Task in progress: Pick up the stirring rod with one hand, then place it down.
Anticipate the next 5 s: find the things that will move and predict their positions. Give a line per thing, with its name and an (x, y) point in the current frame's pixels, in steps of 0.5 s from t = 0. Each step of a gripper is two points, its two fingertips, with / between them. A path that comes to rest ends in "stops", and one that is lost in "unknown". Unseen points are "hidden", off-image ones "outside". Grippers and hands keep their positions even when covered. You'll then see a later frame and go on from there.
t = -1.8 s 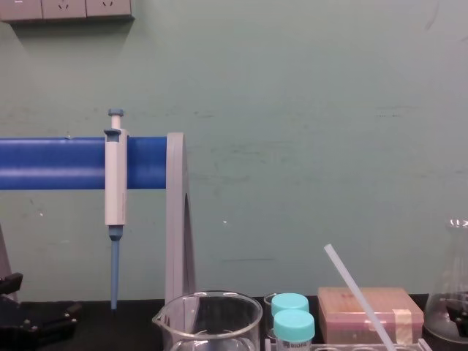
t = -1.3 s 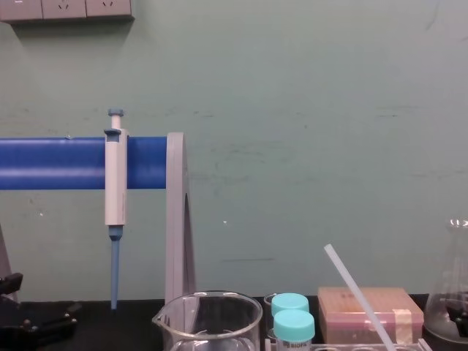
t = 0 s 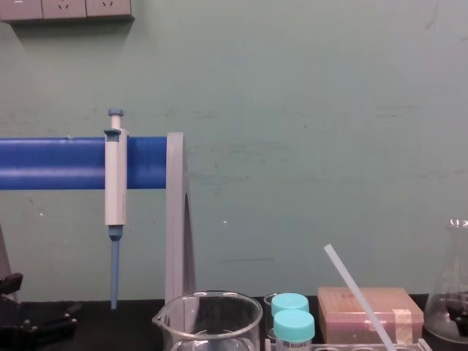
translucent white stirring rod: (380, 331) (380, 331) (380, 331) (380, 331) (380, 331) (382, 330) (384, 329) (388, 326) (398, 308) (411, 229) (424, 137)
right black gripper: outside outside (418, 328)/(459, 286) (371, 322)/(415, 283) (323, 315)/(371, 279) (330, 310)/(365, 283) (337, 304)/(359, 287) (345, 296)/(354, 289) (362, 266)/(368, 260) (383, 184)/(390, 178) (405, 91)/(412, 85)

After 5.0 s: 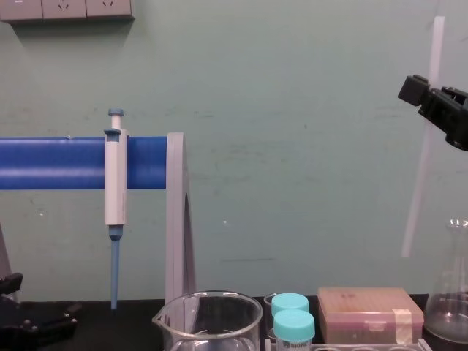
translucent white stirring rod: (424, 137) (426, 145) (427, 154) (428, 159) (429, 165) (429, 168) (430, 173) (432, 188) (434, 203) (438, 228) (431, 254)
right black gripper: (405, 91)/(412, 85) (405, 99)/(412, 93) (406, 108)/(412, 102) (405, 113)/(412, 108) (404, 118)/(411, 112) (404, 121)/(411, 115) (404, 126)/(411, 121) (403, 141)/(410, 135) (403, 155)/(408, 149) (405, 180)/(411, 174) (398, 207)/(404, 201)

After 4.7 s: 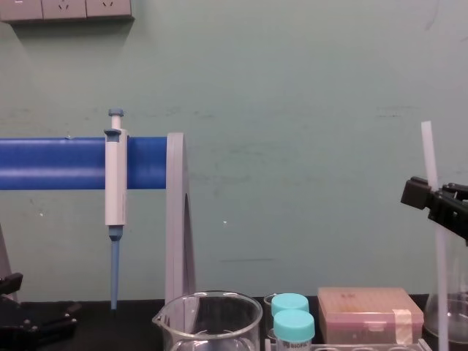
translucent white stirring rod: (439, 240) (426, 263) (412, 286) (401, 309) (401, 320) (401, 329) (403, 331) (394, 331) (382, 331) stops
right black gripper: (407, 193)/(412, 187) (392, 217)/(398, 211) (378, 241)/(384, 235) (367, 265)/(373, 258) (368, 276)/(374, 270) (367, 288)/(373, 281) (366, 290)/(372, 284) (363, 293)/(372, 281) (358, 295)/(378, 272) (399, 309)/(413, 288) (458, 337)/(449, 327)

